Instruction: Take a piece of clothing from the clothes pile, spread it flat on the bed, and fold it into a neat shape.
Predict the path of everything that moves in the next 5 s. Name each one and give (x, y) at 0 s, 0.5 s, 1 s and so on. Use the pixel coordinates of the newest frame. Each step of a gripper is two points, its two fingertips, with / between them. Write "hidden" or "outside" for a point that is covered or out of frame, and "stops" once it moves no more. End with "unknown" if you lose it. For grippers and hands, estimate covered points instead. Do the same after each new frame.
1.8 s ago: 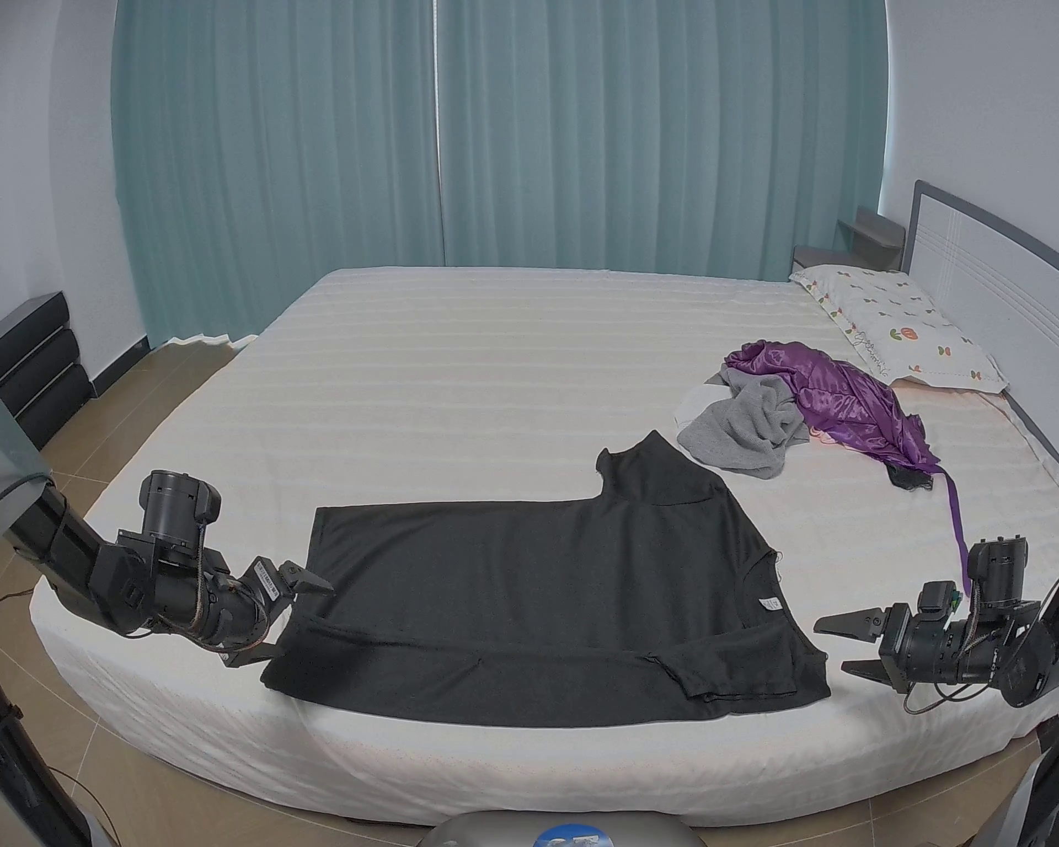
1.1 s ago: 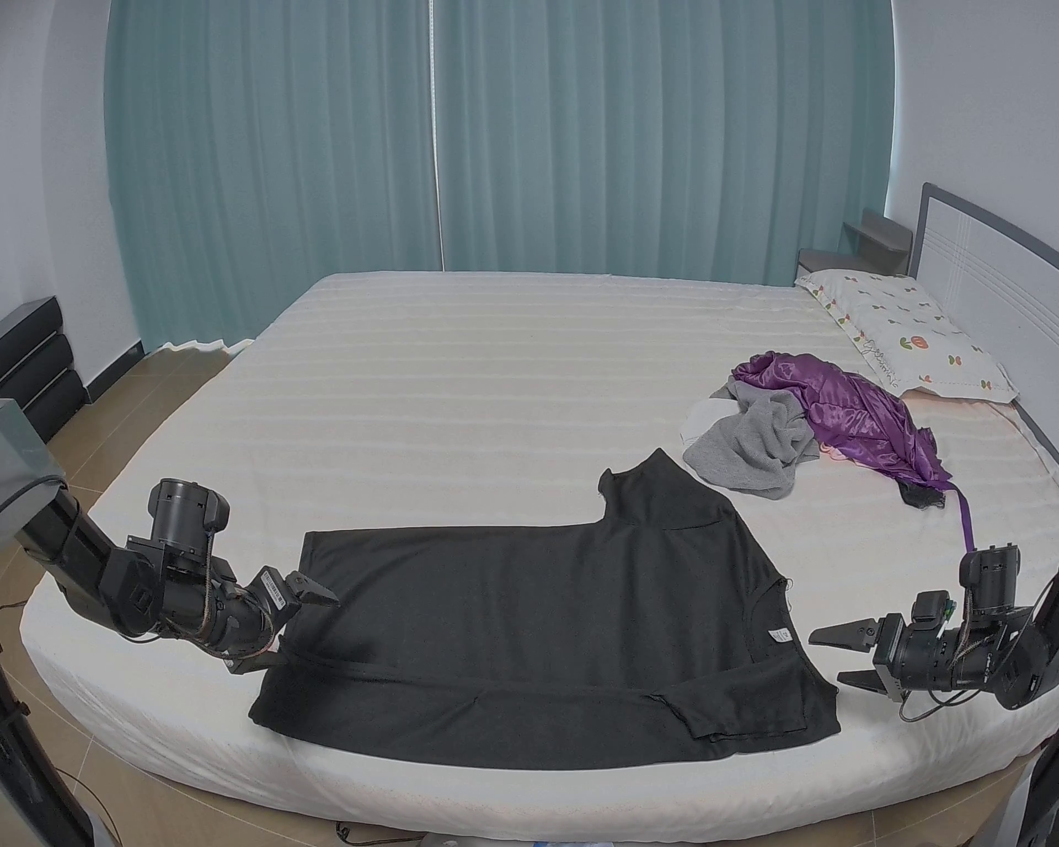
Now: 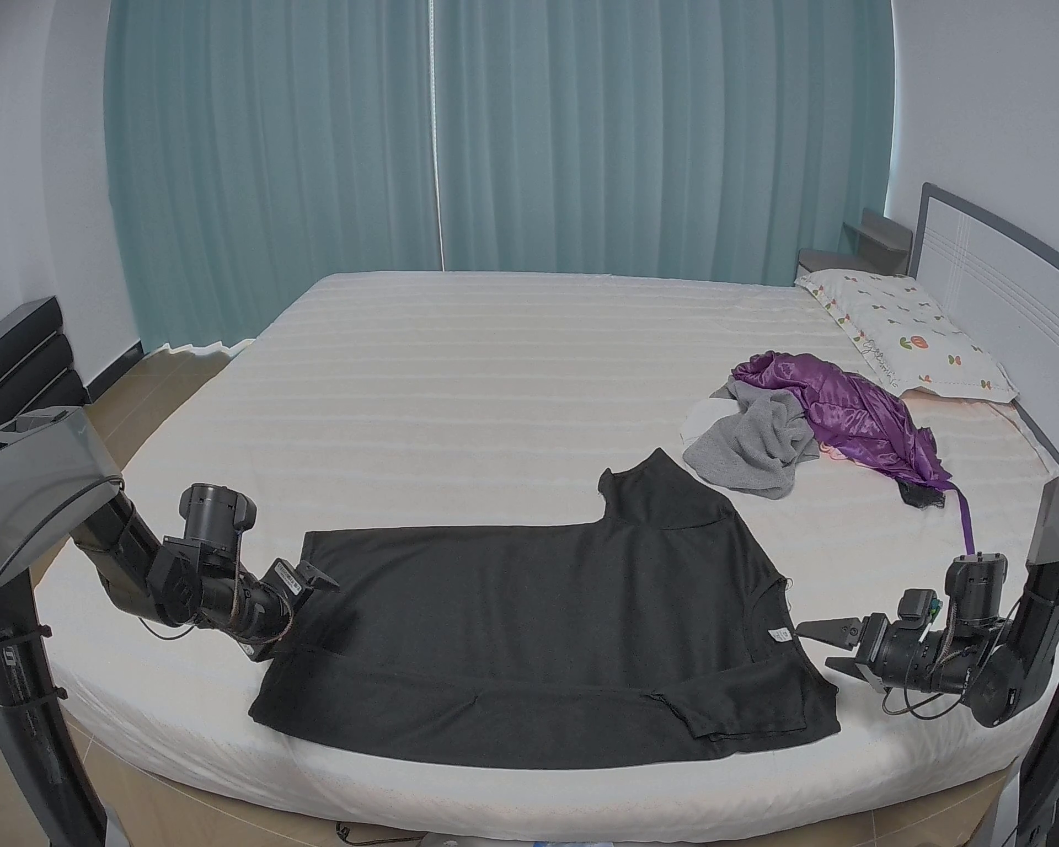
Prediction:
robot's left gripper: (291, 644)/(334, 587) (287, 644)/(326, 583) (287, 646)/(327, 585) (287, 646)/(327, 586) (287, 646)/(327, 587) (286, 645)/(326, 585) (282, 573)/(322, 515) (298, 526)/(337, 478) (302, 537)/(340, 492) (313, 537)/(335, 513) (314, 529)/(316, 527)
robot's right gripper: (799, 630)/(828, 662) (770, 619)/(805, 643) (765, 641)/(802, 655) (786, 657)/(788, 658) (793, 645)/(795, 646) (786, 646)/(799, 651) (788, 609)/(813, 645) (788, 606)/(811, 647) (783, 615)/(807, 655) (779, 618)/(803, 658) (780, 587)/(806, 625)

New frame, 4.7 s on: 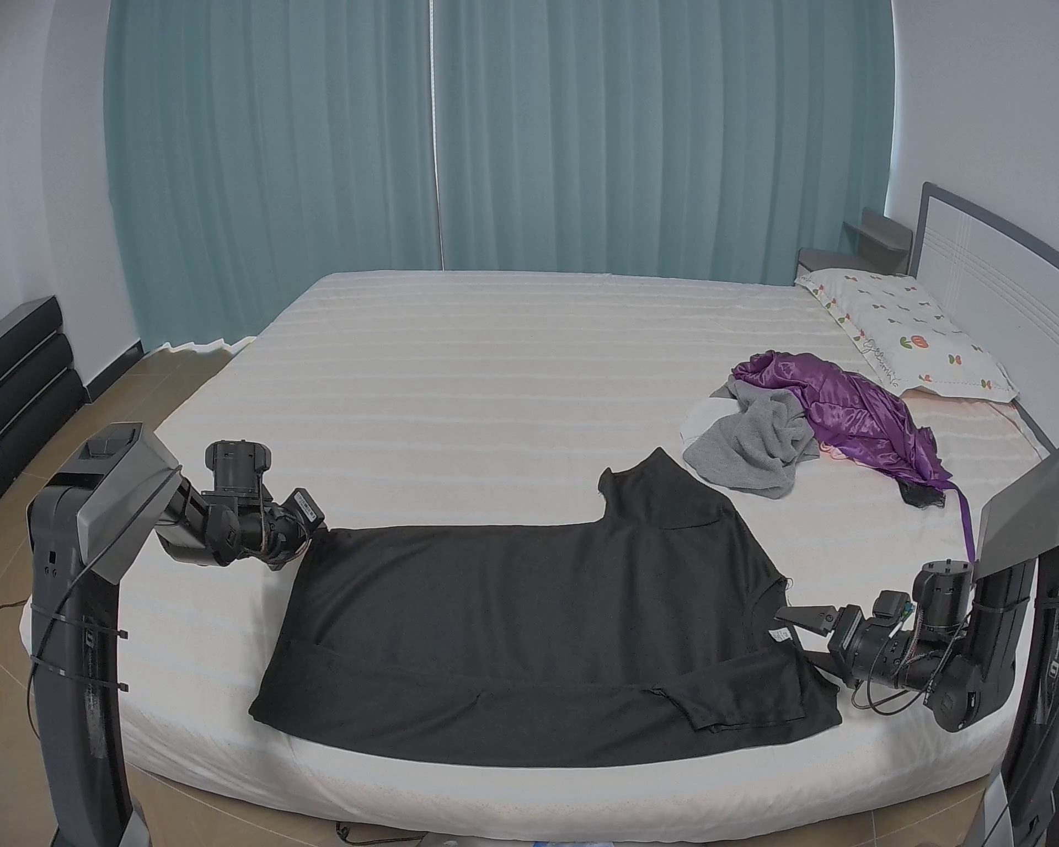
robot's left gripper: (321, 527)/(323, 525) (313, 529)/(315, 526) (313, 532)/(315, 530) (313, 531)/(315, 529) (313, 531)/(316, 529) (314, 531)/(316, 529) (313, 530)/(315, 527) (308, 518)/(310, 515) (300, 507)/(302, 504) (296, 497)/(298, 494) (295, 499)/(297, 496)
robot's right gripper: (780, 615)/(804, 654) (773, 557)/(802, 595) (731, 499)/(770, 540) (693, 476)/(736, 514) (695, 465)/(740, 498) (696, 480)/(739, 510) (726, 503)/(728, 505) (741, 489)/(744, 491) (757, 482)/(759, 484) stops

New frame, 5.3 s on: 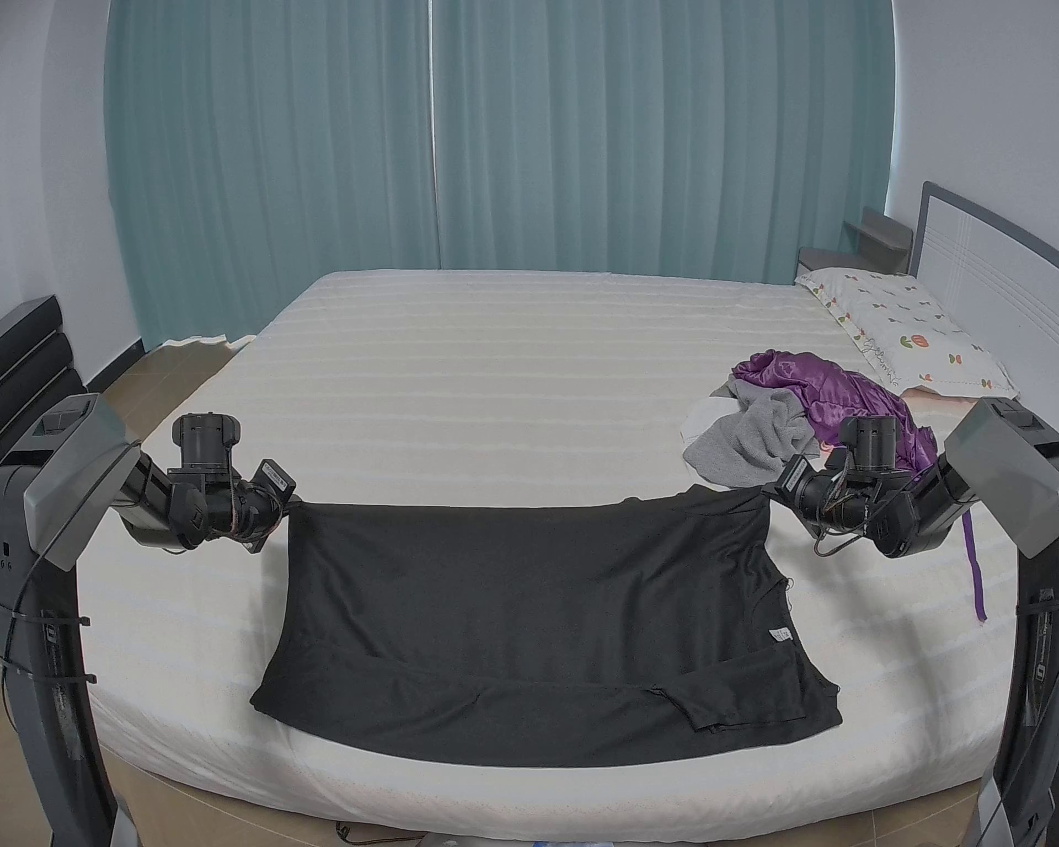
black T-shirt: (548, 627) (546, 627) (544, 629) (543, 630) (541, 625) (544, 620) (545, 630) (547, 643) (550, 657) (551, 667) (551, 668)
robot's left gripper: (296, 503)/(298, 500) (289, 502)/(291, 499) (287, 506)/(289, 503) (282, 506)/(284, 503) (275, 500)/(277, 497) (287, 484)/(289, 481) (300, 509)/(302, 506) (291, 532)/(294, 529) (285, 559)/(287, 556) (277, 604)/(280, 601) (260, 631)/(303, 588)
robot's right gripper: (768, 491)/(770, 493) (776, 495)/(778, 497) (779, 495)/(781, 498) (786, 503)/(787, 506) (796, 496)/(797, 499) (784, 476)/(785, 478) (775, 495)/(777, 497) (786, 526)/(788, 529) (800, 569)/(802, 571) (801, 608)/(803, 610) (780, 604)/(815, 633)

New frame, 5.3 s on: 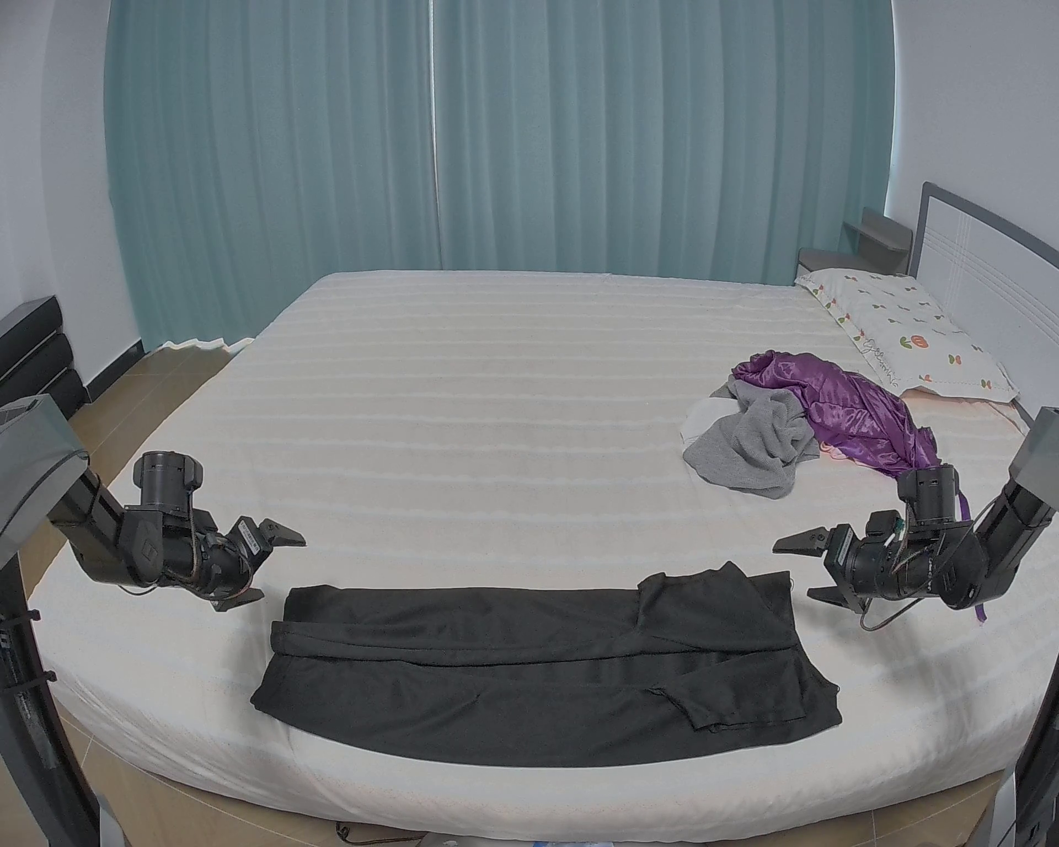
black T-shirt: (551, 668) (551, 668) (549, 665) (549, 665) (549, 665) (549, 665) (549, 664) (549, 658) (549, 635) stops
robot's left gripper: (263, 591)/(304, 542) (290, 597)/(321, 569) (288, 568)/(291, 565) (289, 572)/(291, 569) (290, 576)/(293, 573) (282, 587)/(301, 565) (257, 607)/(298, 556) (264, 620)/(307, 565) (279, 632)/(327, 578) (283, 625)/(332, 574) (291, 621)/(337, 569)
robot's right gripper: (777, 549)/(811, 593) (762, 552)/(793, 596) (761, 560)/(792, 604) (761, 545)/(793, 589) (771, 567)/(773, 569) (763, 555)/(786, 585) (782, 532)/(810, 586) (781, 545)/(810, 602) (771, 550)/(802, 607) stops

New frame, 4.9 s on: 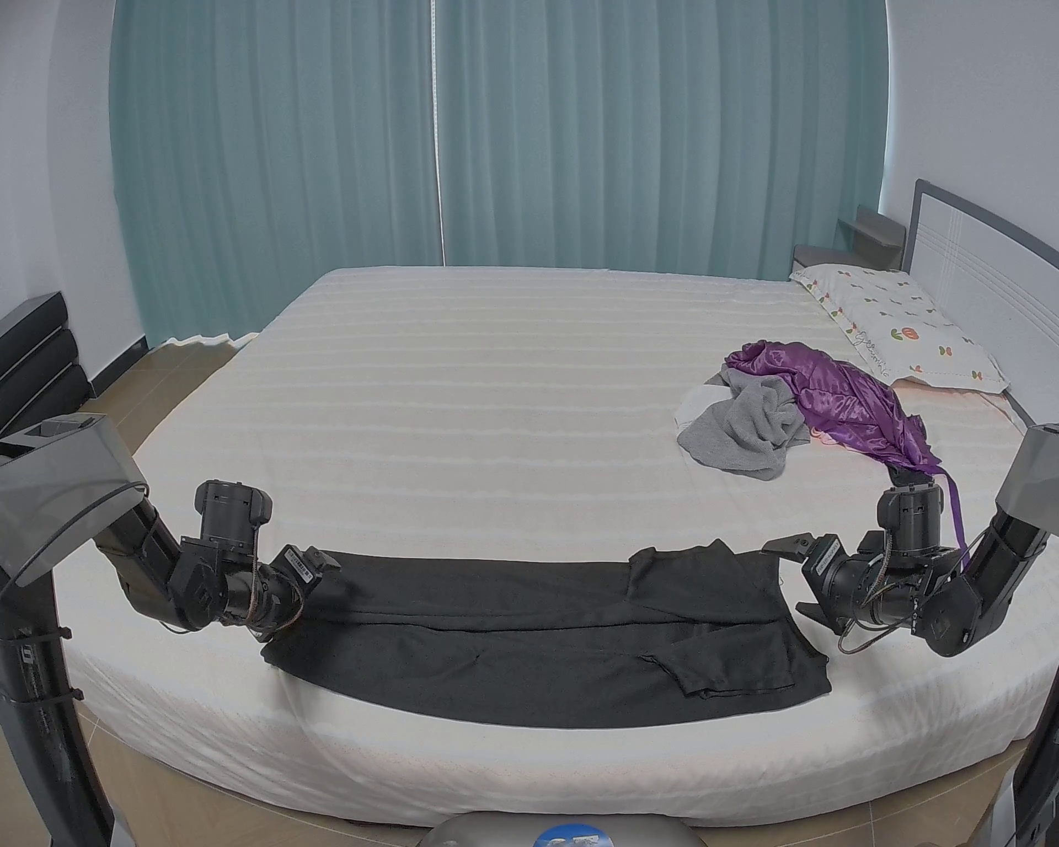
black T-shirt: (549, 635) (549, 635) (549, 635) (549, 635) (549, 635) (549, 635) (549, 635) (546, 622) (543, 606) (544, 609) (546, 622)
robot's left gripper: (290, 618)/(336, 567) (303, 602)/(313, 591) (300, 593)/(303, 590) (299, 591)/(302, 588) (299, 589)/(301, 586) (299, 588)/(301, 585) (297, 573)/(300, 570) (301, 514)/(303, 511) (313, 464)/(315, 461) (315, 483)/(317, 480) (301, 531)/(303, 528)
robot's right gripper: (766, 551)/(799, 606) (763, 551)/(798, 606) (754, 557)/(791, 611) (745, 573)/(783, 624) (744, 571)/(783, 622) (756, 589)/(772, 609) (768, 586)/(771, 589) (769, 545)/(771, 549) (766, 470)/(768, 473) (765, 489)/(767, 492) (774, 545)/(776, 548)

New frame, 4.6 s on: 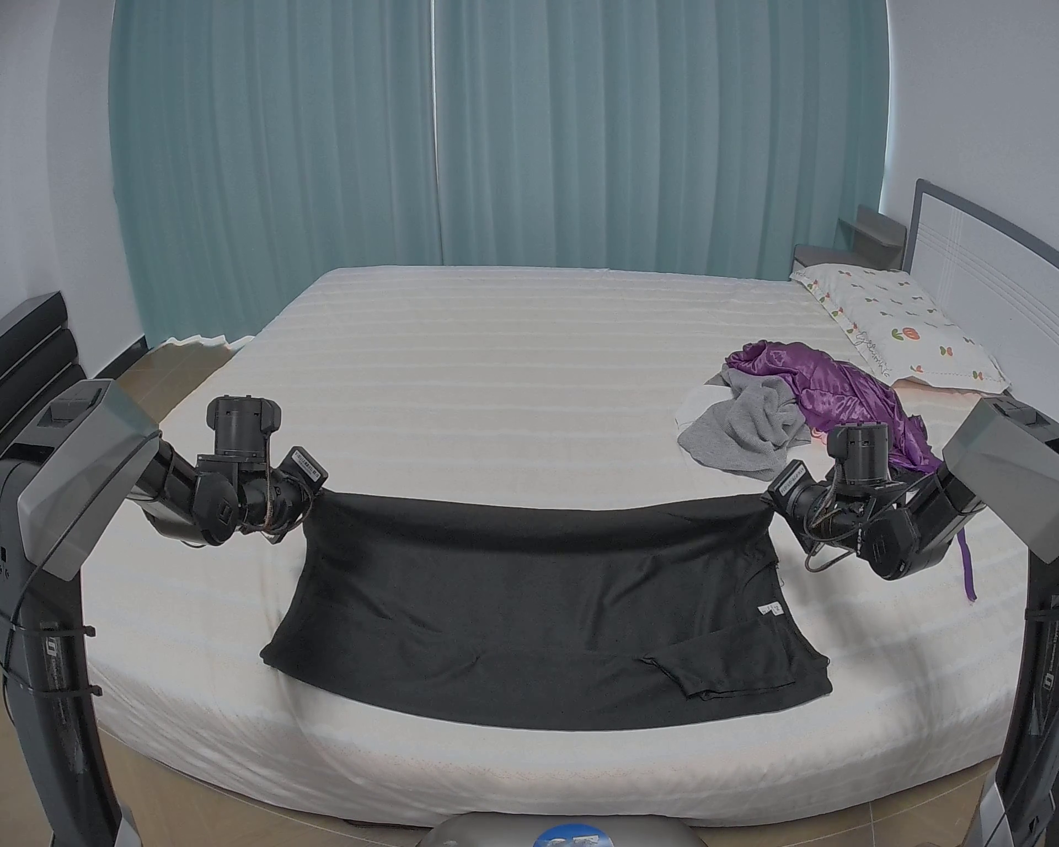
black T-shirt: (544, 612) (546, 624) (548, 634) stops
robot's left gripper: (313, 491)/(316, 488) (299, 545)/(301, 542) (298, 577)/(301, 574) (297, 592)/(299, 589) (283, 617)/(320, 581) (276, 573)/(320, 522) (306, 551)/(317, 539) (302, 536)/(304, 534) (303, 540)/(305, 537) (303, 542)/(306, 540) (291, 561)/(320, 524)
robot's right gripper: (767, 498)/(769, 502) (774, 556)/(777, 559) (775, 590)/(777, 593) (779, 601)/(782, 603) (764, 597)/(789, 620) (767, 538)/(801, 586) (764, 545)/(796, 593) (764, 541)/(796, 588) (762, 538)/(788, 576) (775, 551)/(777, 554) (766, 524)/(791, 567)

